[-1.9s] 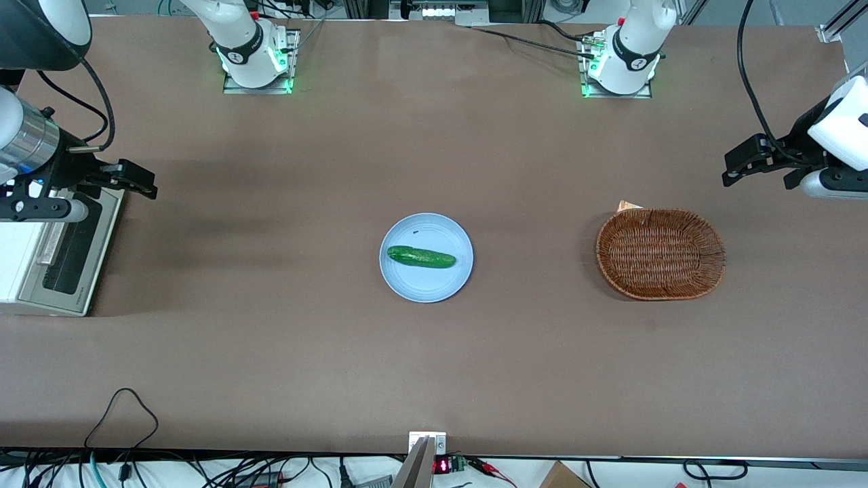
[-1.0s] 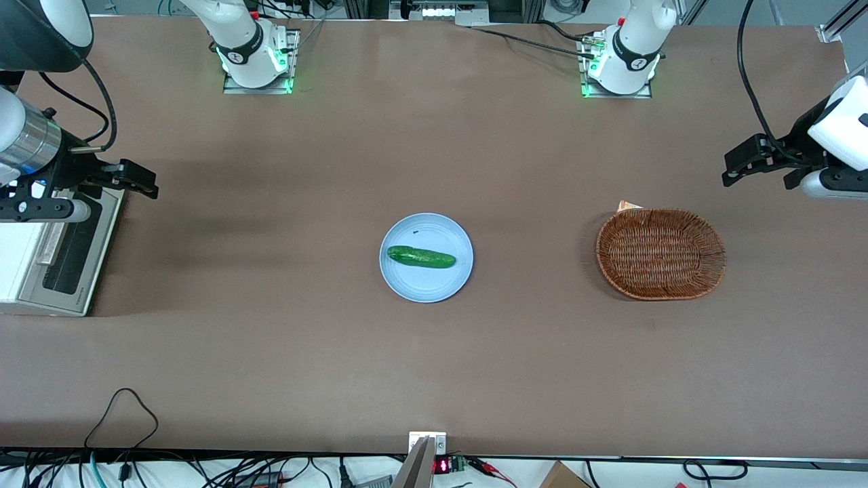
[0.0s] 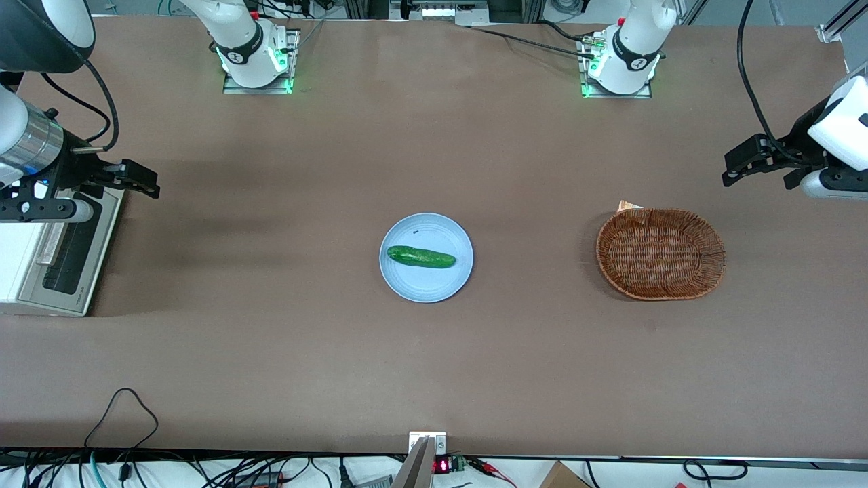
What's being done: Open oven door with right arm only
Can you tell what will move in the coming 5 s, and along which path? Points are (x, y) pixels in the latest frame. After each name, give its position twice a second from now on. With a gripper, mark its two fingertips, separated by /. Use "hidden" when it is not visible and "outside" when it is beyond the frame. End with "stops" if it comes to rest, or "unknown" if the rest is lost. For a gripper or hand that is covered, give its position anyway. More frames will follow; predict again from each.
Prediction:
left gripper: (159, 188)/(157, 198) (153, 188)/(152, 198) (144, 190)/(142, 199) (120, 196)/(117, 204) (74, 222)/(71, 231) (54, 234)/(51, 244) (49, 237)/(47, 246) (49, 238)/(46, 247) (49, 238)/(46, 248) (51, 239)/(48, 248) (70, 239)/(67, 249)

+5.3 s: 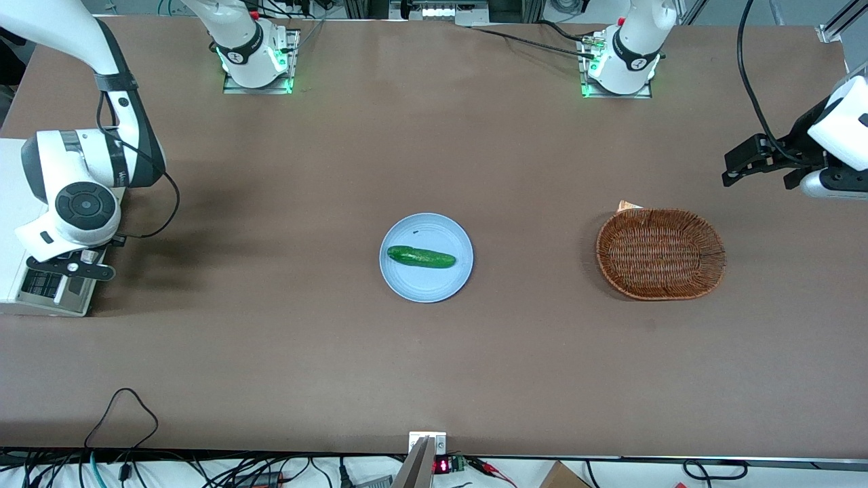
toaster oven door: (88, 252) (96, 253) (108, 253) (121, 254) (127, 255) stops
left gripper: (85, 240)/(83, 249) (102, 241)/(99, 251) (124, 244)/(122, 254) (146, 248)/(144, 258) (157, 251)/(154, 261) (162, 253)/(159, 262) (166, 254)/(163, 264) (172, 255)/(169, 265) (179, 255)/(176, 264) (176, 235)/(173, 244) (173, 215)/(171, 223)

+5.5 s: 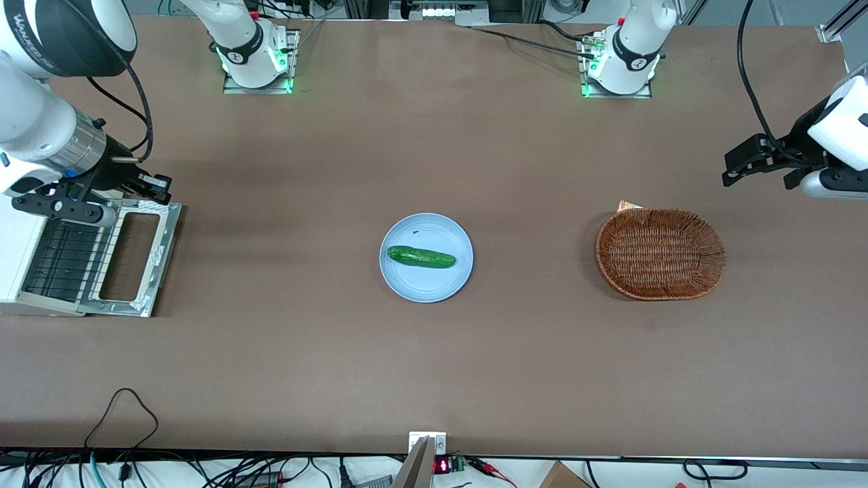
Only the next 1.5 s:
left gripper: (171, 195)/(168, 203) (180, 190)/(178, 199) (182, 179)/(179, 189) (182, 179)/(180, 188)

